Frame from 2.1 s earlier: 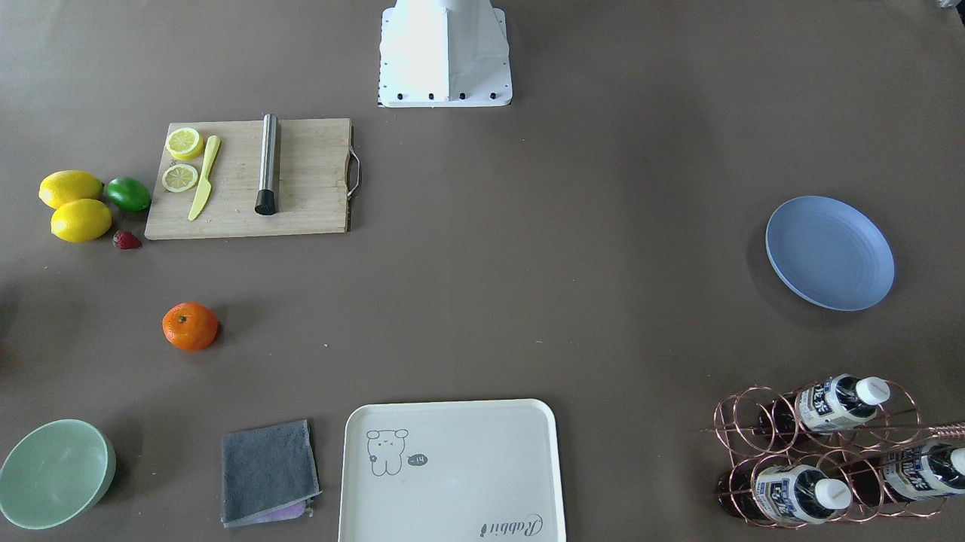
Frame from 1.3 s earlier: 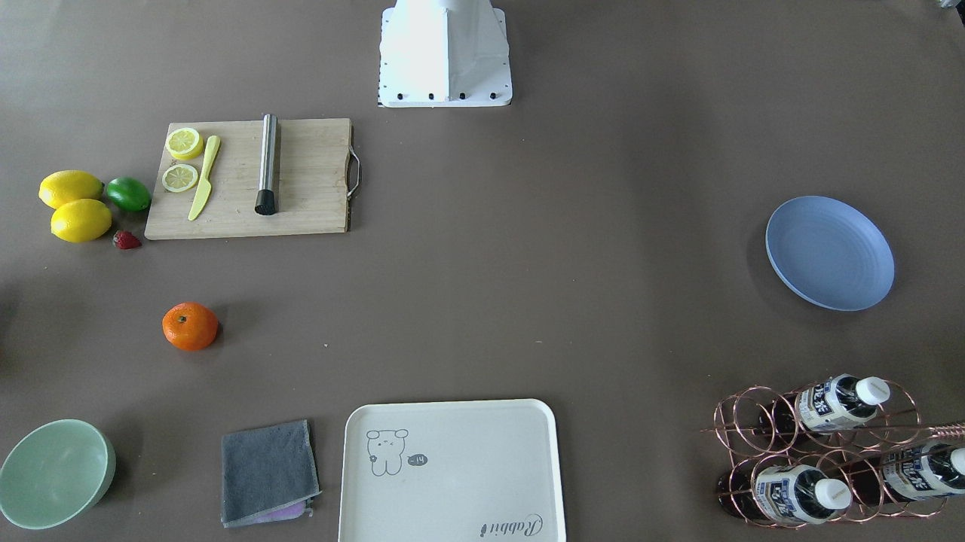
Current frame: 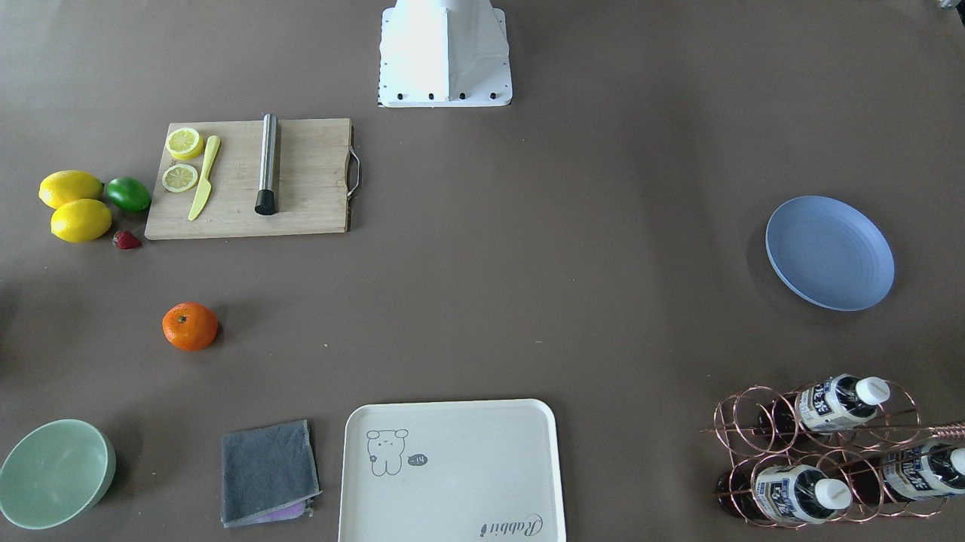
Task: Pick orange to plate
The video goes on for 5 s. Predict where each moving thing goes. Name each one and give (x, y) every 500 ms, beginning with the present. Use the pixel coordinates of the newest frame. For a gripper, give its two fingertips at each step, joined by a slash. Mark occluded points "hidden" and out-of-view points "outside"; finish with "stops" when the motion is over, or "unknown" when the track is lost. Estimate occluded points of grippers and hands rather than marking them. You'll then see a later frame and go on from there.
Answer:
robot's left gripper: outside outside outside outside/(963, 142) outside/(963, 142) outside/(963, 142) outside outside/(934, 215) (931, 254)/(885, 246) (912, 257)/(872, 249) (882, 258)/(879, 258)

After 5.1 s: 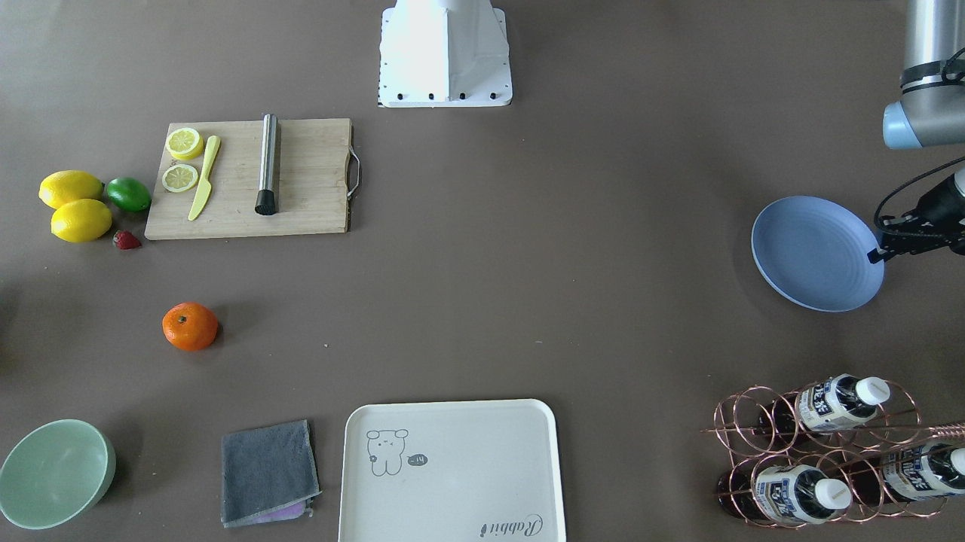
blue plate: (817, 253) (709, 249) (601, 245) (531, 234) (476, 220) (443, 211) stops
orange: (190, 327) (190, 327) (190, 327) (190, 327) (190, 327) (190, 327) (190, 327) (248, 291) (330, 242) (391, 208) (425, 195)
robot's left gripper: (876, 260)/(873, 259) (820, 264)/(818, 264) (676, 236)/(674, 236) (559, 206)/(557, 207) (518, 198)/(516, 199) (501, 190)/(499, 190) (502, 188)/(497, 189) (526, 186)/(487, 192) (586, 191)/(539, 192) (650, 210)/(602, 208) (657, 214)/(609, 212)
robot's right gripper: outside outside (73, 266)/(14, 278) (156, 290)/(98, 300) (190, 309)/(131, 318) (211, 319)/(153, 329) (216, 320)/(160, 330) (225, 319)/(182, 326) (325, 262)/(284, 265) (433, 192)/(394, 193) (455, 189)/(417, 189)

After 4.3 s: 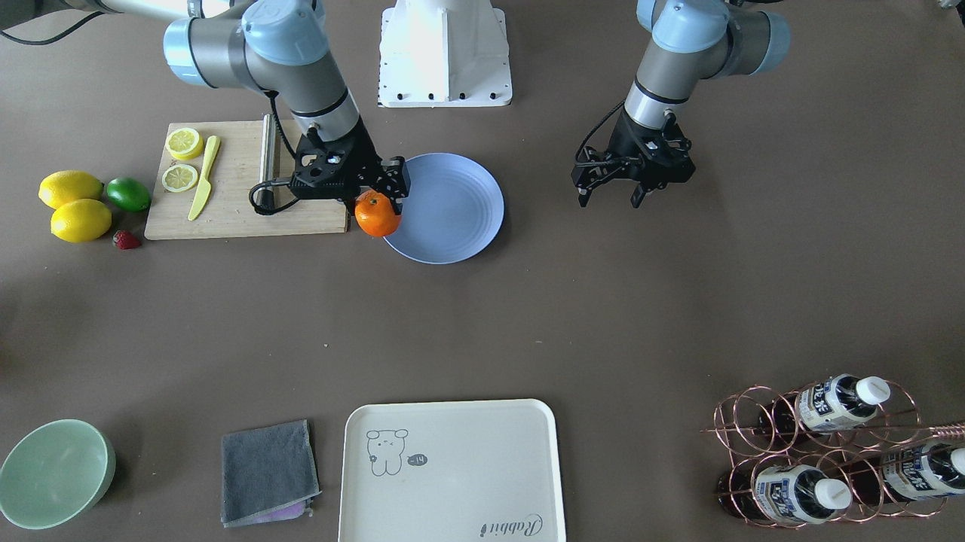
orange: (377, 214) (410, 201) (434, 191) stops
robot's left gripper: (632, 204)/(583, 203) (656, 213)/(608, 211) (655, 214)/(607, 212) (652, 211)/(604, 209) (695, 216)/(646, 213) (856, 218)/(799, 212) outside outside stops
robot's right gripper: (397, 214)/(357, 215) (453, 186)/(415, 187) (453, 192)/(417, 193) (454, 193)/(407, 193) (399, 207)/(345, 205) (135, 224)/(69, 230) outside outside outside stops

